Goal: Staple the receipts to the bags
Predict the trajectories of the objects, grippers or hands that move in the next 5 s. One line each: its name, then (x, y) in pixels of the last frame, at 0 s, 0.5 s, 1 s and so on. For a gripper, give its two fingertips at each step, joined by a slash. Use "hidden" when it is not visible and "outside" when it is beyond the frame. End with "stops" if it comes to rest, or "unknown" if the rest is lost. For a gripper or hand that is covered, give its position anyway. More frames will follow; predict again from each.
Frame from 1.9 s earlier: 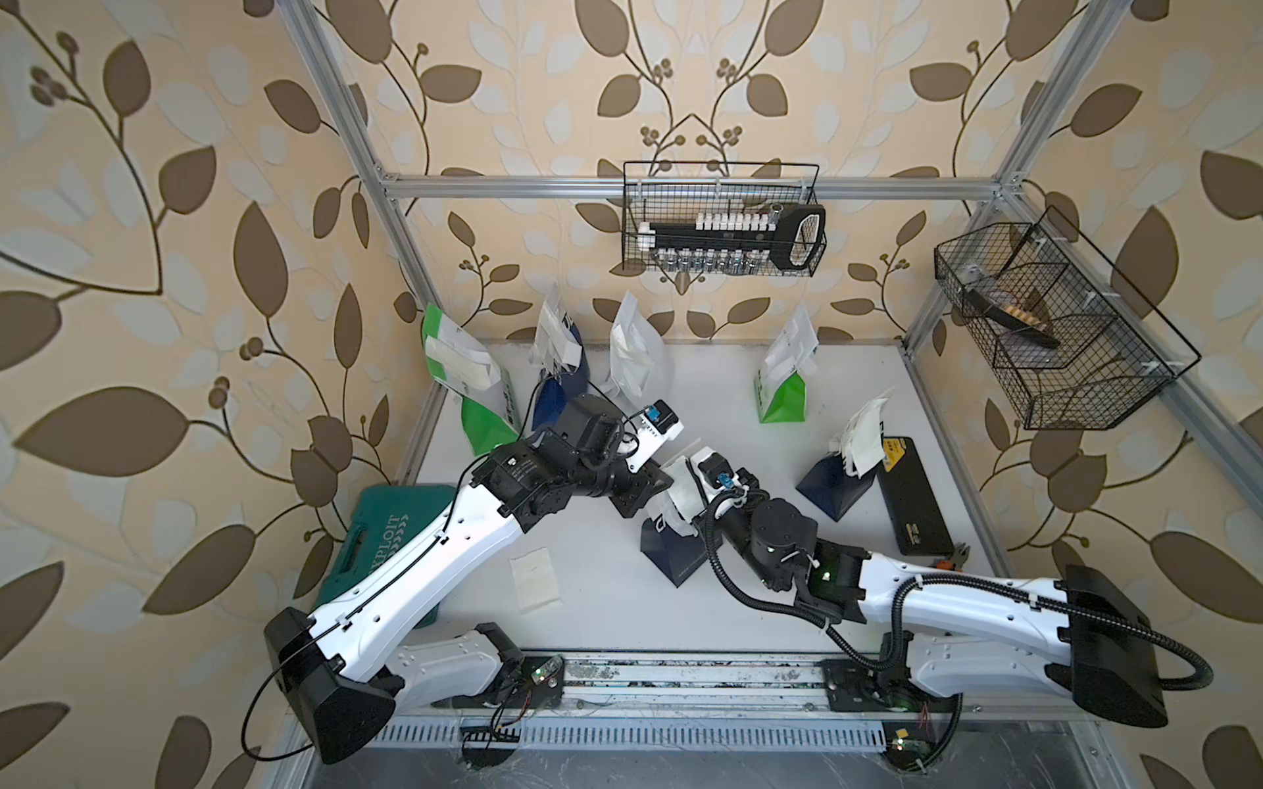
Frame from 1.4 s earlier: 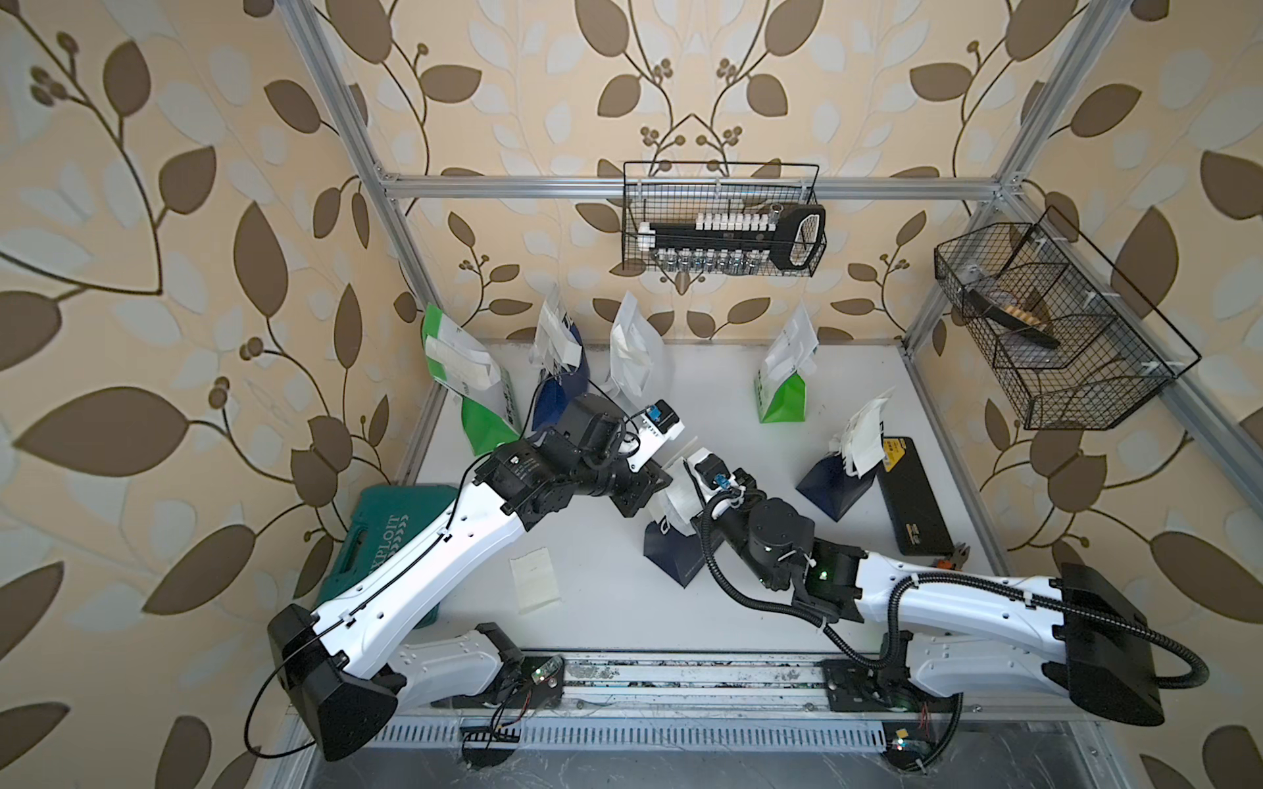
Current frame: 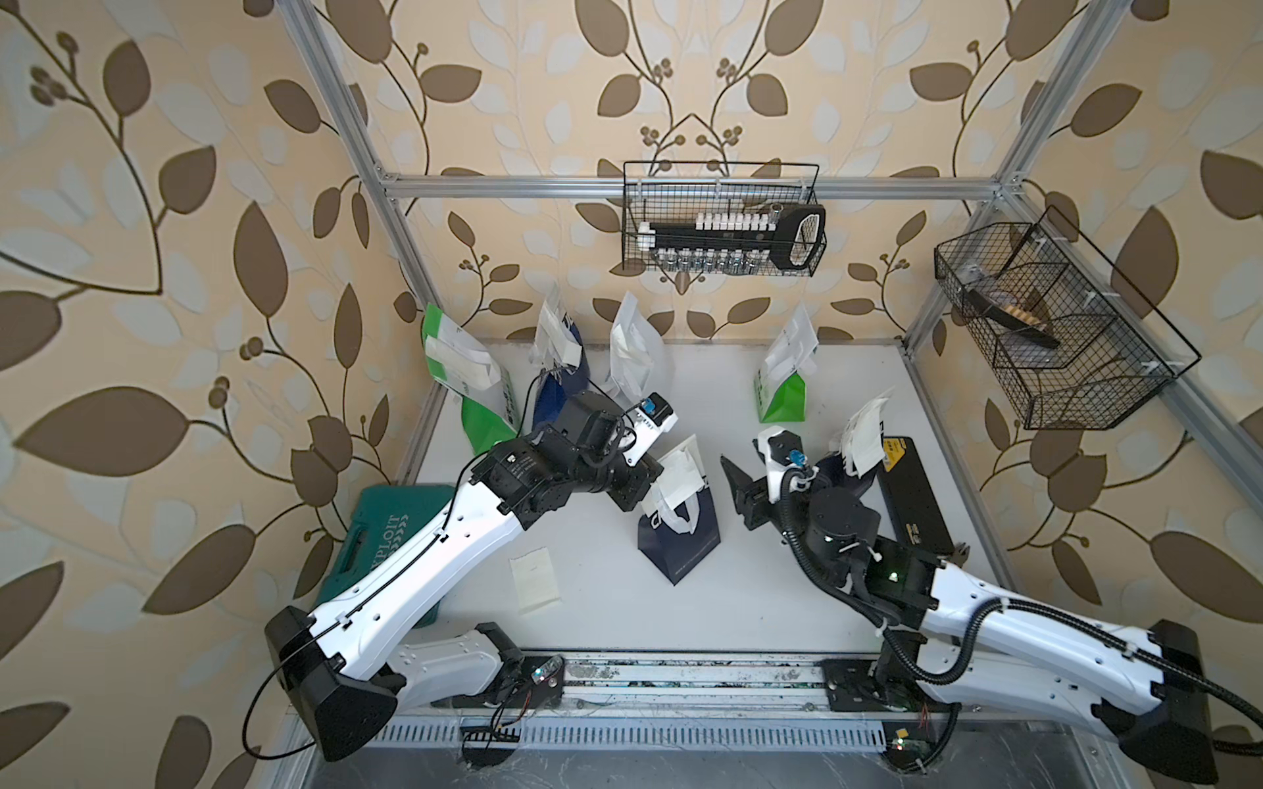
small pink stapler: hidden hidden (782, 526) (782, 524) (742, 466) (689, 412) (656, 417) (646, 418) (645, 421) (643, 426) (648, 430)
robot's left gripper: (658, 469)/(659, 470) (638, 463)/(640, 464) stops
robot's right gripper: (722, 459)/(752, 445) (765, 511)/(800, 505) (771, 525)/(801, 523) (775, 523)/(786, 522) (733, 444)/(745, 442) (663, 408)/(673, 406) (645, 406)/(656, 406) (638, 405)/(649, 404) (632, 414)/(644, 412) (631, 421)/(643, 419) (640, 430)/(652, 427)

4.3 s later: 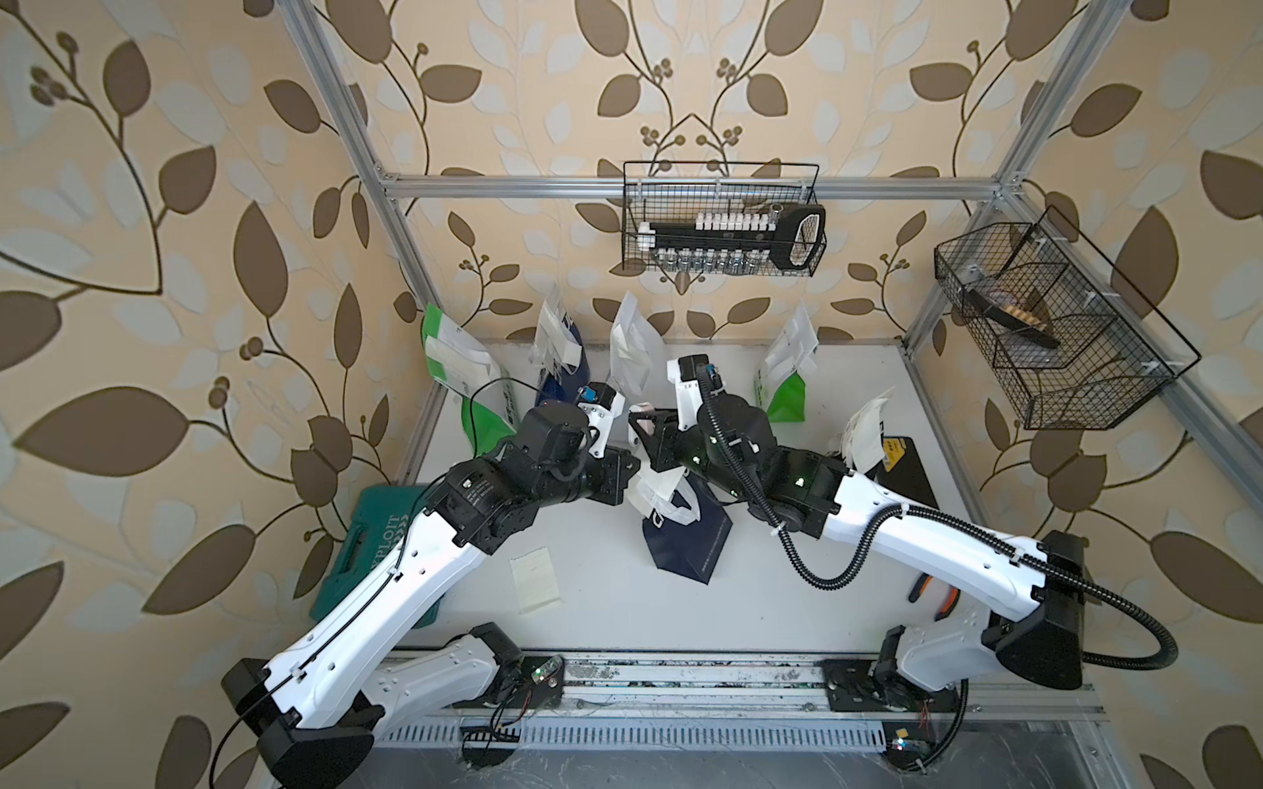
navy bag with white handles: (683, 515) (679, 512) (676, 509) (684, 536) (693, 560) (698, 563) (700, 554) (702, 546) (702, 535) (701, 523) (706, 504)
white paper receipt: (659, 473) (656, 472) (654, 470) (671, 493) (683, 516) (688, 519) (689, 510) (689, 503) (684, 491) (679, 478) (685, 459)
small pink stapler: (641, 424) (646, 429) (650, 433) (659, 470) (671, 495) (677, 497) (679, 489) (679, 481) (675, 466) (671, 449) (702, 431)
robot's left gripper: (634, 463)/(636, 463) (634, 461)/(636, 461) (637, 460)/(639, 461) (645, 480)/(646, 481) (657, 505)/(658, 506) (665, 508)/(666, 509) (668, 496)/(669, 498) (669, 492)/(670, 493) (661, 473)/(662, 474) stops
robot's right gripper: (632, 417)/(644, 415) (634, 429)/(646, 425) (649, 447)/(675, 437) (693, 467)/(723, 432) (697, 506)/(696, 462) (688, 527)/(679, 479) (678, 516)/(673, 487) (677, 510)/(672, 483) (706, 445)/(722, 408) (658, 462)/(683, 432) (656, 445)/(668, 431)

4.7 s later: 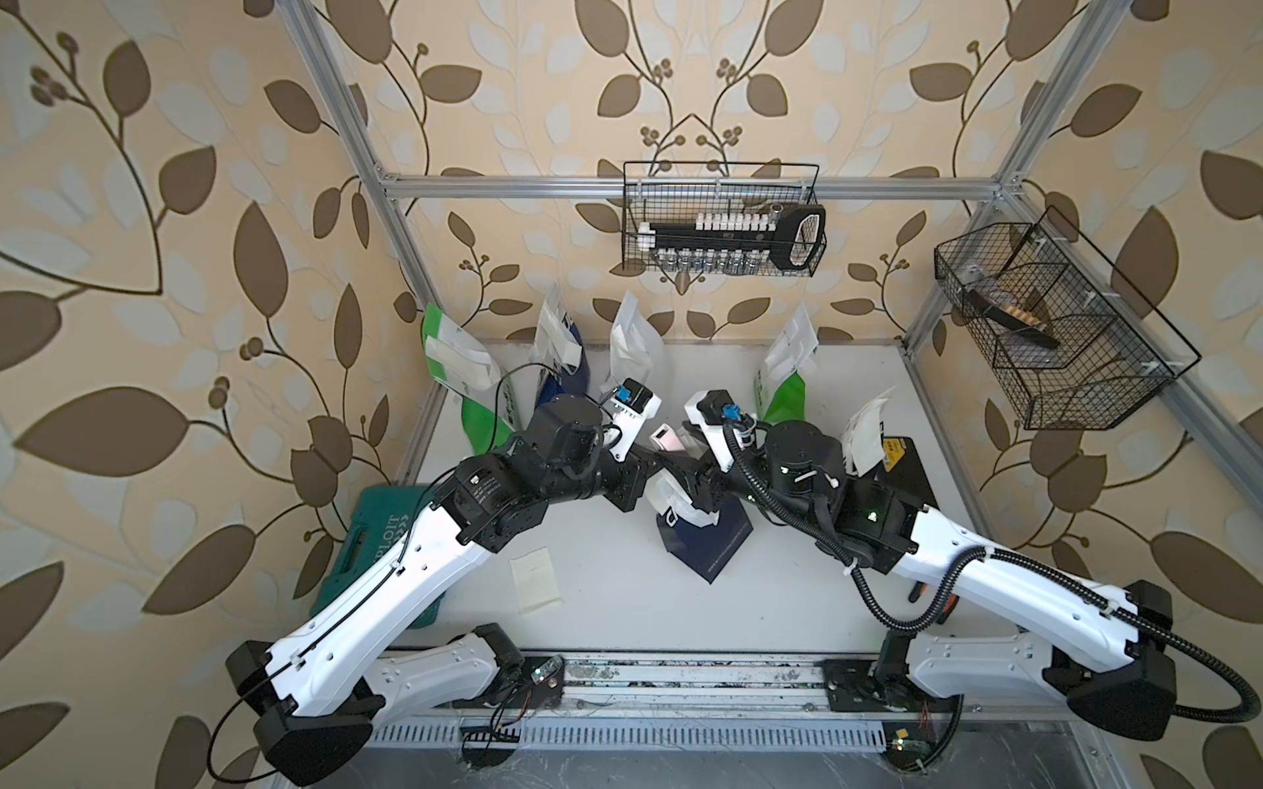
navy bag with white handles: (701, 519) (710, 494) (719, 469) (725, 439) (716, 396) (697, 383) stops
white paper receipt: (677, 473) (691, 449) (705, 425) (716, 406) hidden hidden hidden (695, 349) stops
small pink stapler: (669, 442) (725, 424) (780, 405) (831, 393) (858, 402) (862, 408) (831, 424) (805, 467) (781, 530) (774, 546) (774, 546)
robot's left gripper: (661, 461)/(662, 462) (661, 463)/(663, 464) (663, 454)/(664, 455) (703, 390)/(704, 391) (716, 350)/(718, 350) (687, 343)/(700, 345) (671, 340)/(720, 350) (661, 331)/(712, 338) (580, 365)/(640, 368) (537, 450)/(594, 450) (499, 445)/(558, 444)
robot's right gripper: (658, 455)/(683, 428) (660, 437)/(671, 427) (743, 376)/(758, 372) (816, 389)/(832, 388) (843, 399)/(860, 398) (849, 404)/(866, 404) (820, 422)/(835, 420) (796, 464)/(810, 464) (769, 529)/(781, 527) (754, 543)/(782, 539) (613, 545)/(641, 520)

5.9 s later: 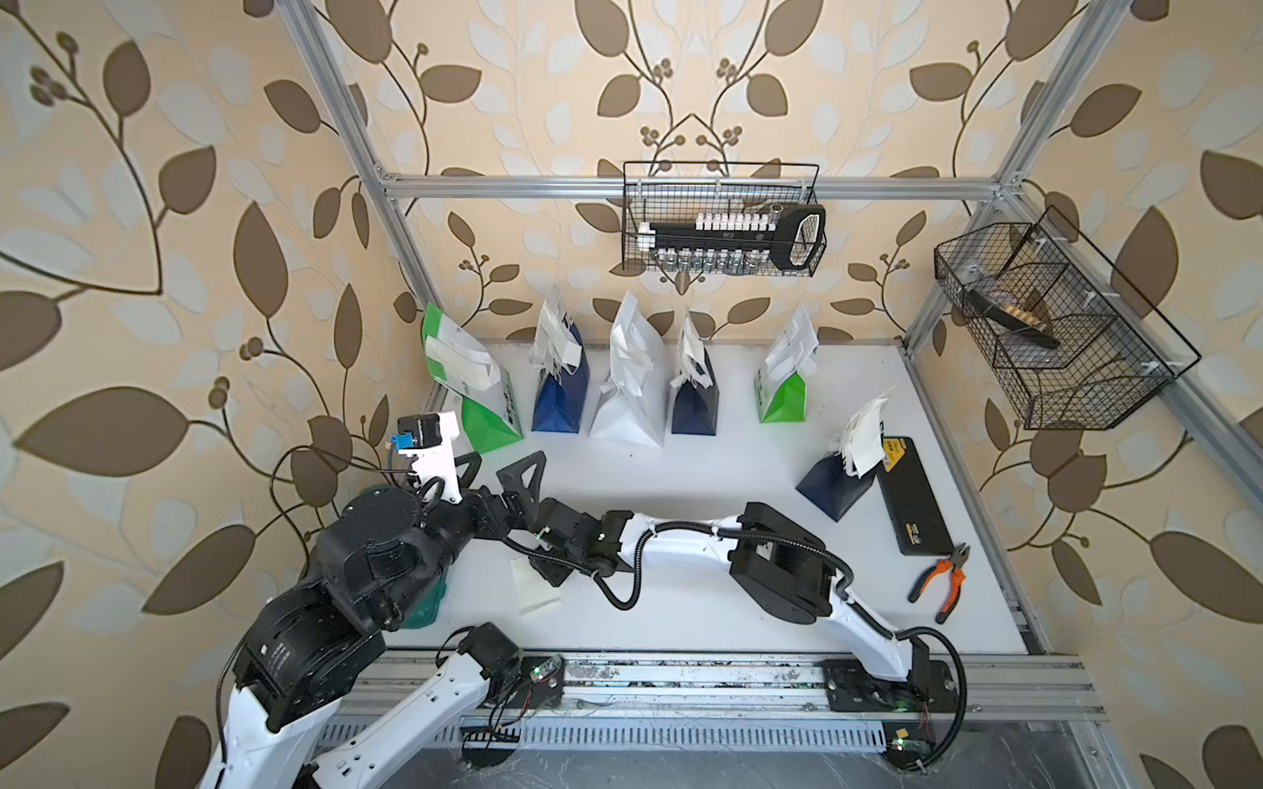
white paper receipt: (535, 580) (549, 593) (560, 575) (571, 558) (575, 566) (573, 569) (574, 572) (598, 566) (654, 549) (700, 552) (745, 556)
robot's left gripper: (483, 455)/(544, 455) (483, 456)/(544, 456) (490, 453)/(551, 454) (483, 448)/(546, 451) (482, 450)/(545, 453) (477, 452)/(541, 456) (477, 454)/(540, 458) (485, 452)/(548, 456) (581, 420)/(636, 430) (701, 372)/(749, 382) (785, 338)/(835, 357)
robot's right gripper: (533, 564)/(550, 546) (538, 567)/(539, 566) (568, 531)/(570, 529) (588, 541)/(601, 530) (588, 542)/(614, 531) (588, 551)/(609, 543) (588, 553)/(593, 551) (608, 550)/(609, 549) (680, 530)/(681, 529) (744, 540)/(745, 539) (764, 541)/(765, 540)

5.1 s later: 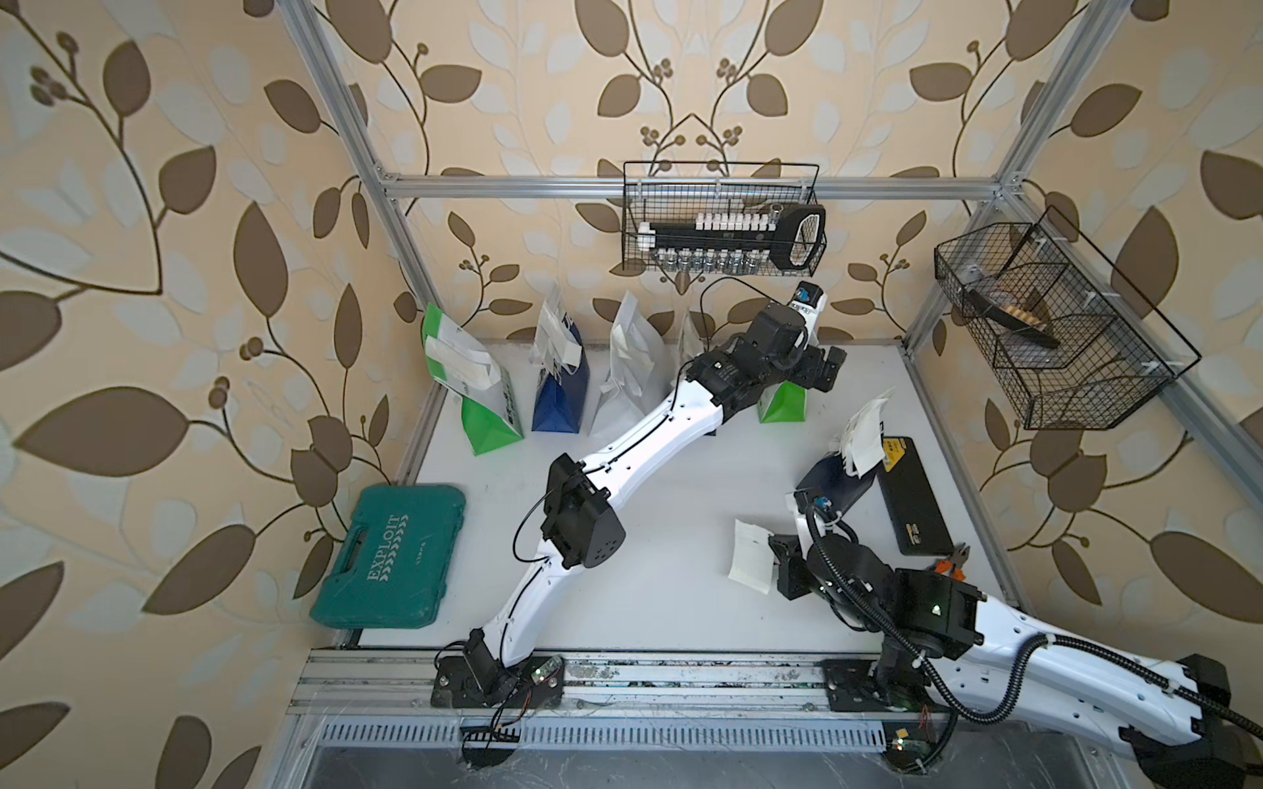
white paper receipt: (754, 556) (770, 568) (768, 568) (768, 568) (767, 567) (766, 567) (764, 566) (755, 568) (737, 566) (719, 552) (700, 540)
green and white bag: (785, 369) (785, 369) (785, 369) (783, 371) (780, 367) (777, 363) (759, 383) (709, 443) (671, 490) (671, 506) (671, 519)
robot's left gripper: (789, 334)/(840, 353) (786, 331)/(835, 347) (798, 339)/(825, 349) (803, 336)/(814, 340) (801, 337)/(802, 337) (801, 311)/(802, 311) (762, 348)/(763, 349) (690, 390)/(692, 390) (649, 472)/(650, 473) (644, 490)/(649, 494) (641, 482)/(663, 500)
robot's right gripper: (769, 541)/(771, 541) (782, 554)/(783, 554) (783, 554)/(784, 554) (782, 554)/(783, 554) (780, 554)/(781, 554) (780, 555)/(781, 555) (780, 553)/(782, 553) (771, 553)/(773, 553) (754, 561)/(754, 560) (723, 551)/(724, 549) (715, 517)/(716, 515)

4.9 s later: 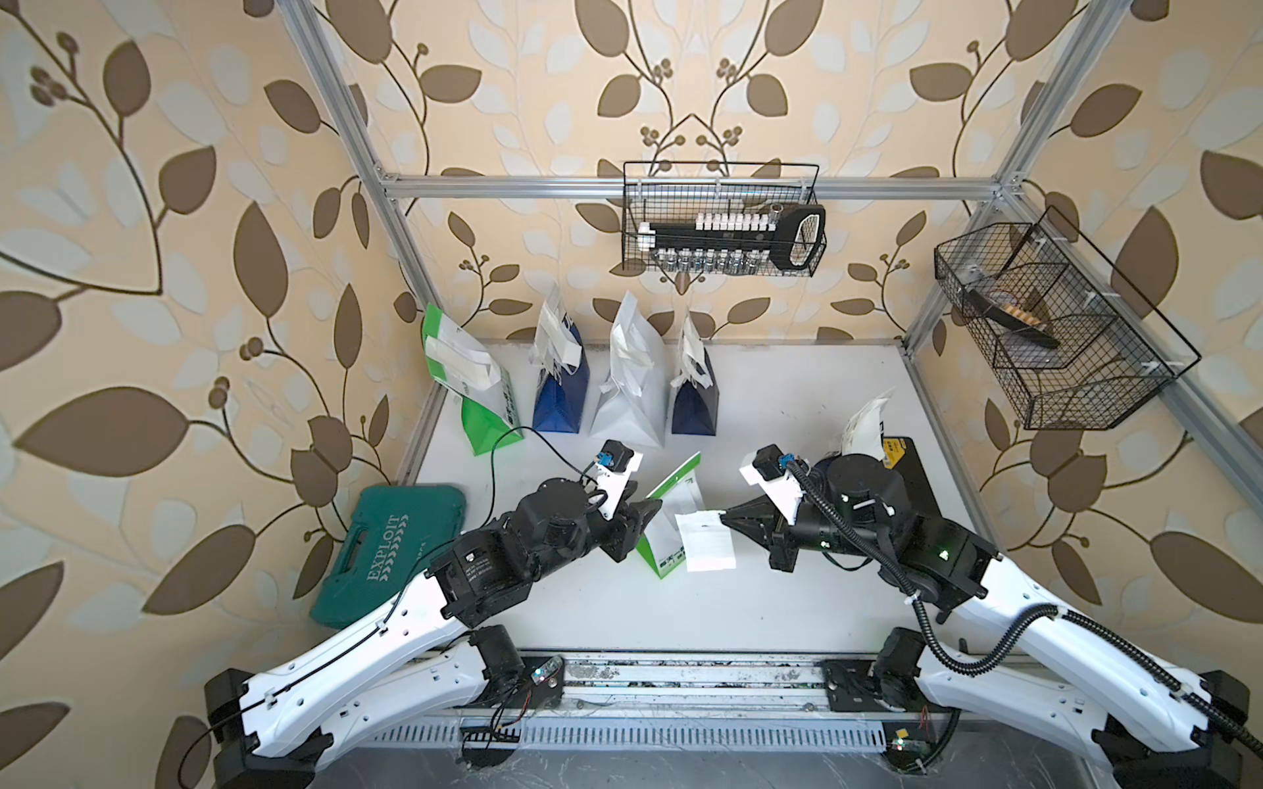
white paper receipt: (705, 540) (692, 532) (687, 517) (685, 515) (684, 514) (683, 509) (678, 498) (671, 483) (655, 487) stops
robot's left gripper: (637, 486)/(659, 503) (649, 468)/(673, 492) (656, 476)/(674, 497) (658, 479)/(674, 497) (655, 482)/(668, 497) (657, 484)/(665, 493) (661, 487)/(662, 488) (648, 472)/(649, 473) (631, 477)/(632, 477) stops
robot's right gripper: (721, 520)/(722, 519) (704, 507)/(705, 506) (697, 487)/(698, 486) (694, 487)/(694, 485) (692, 484)/(693, 483) (691, 481)/(691, 480) (688, 478)/(694, 466) (723, 462)/(748, 451) (755, 534)/(786, 531) (762, 544)/(785, 541) (761, 531)/(772, 529)

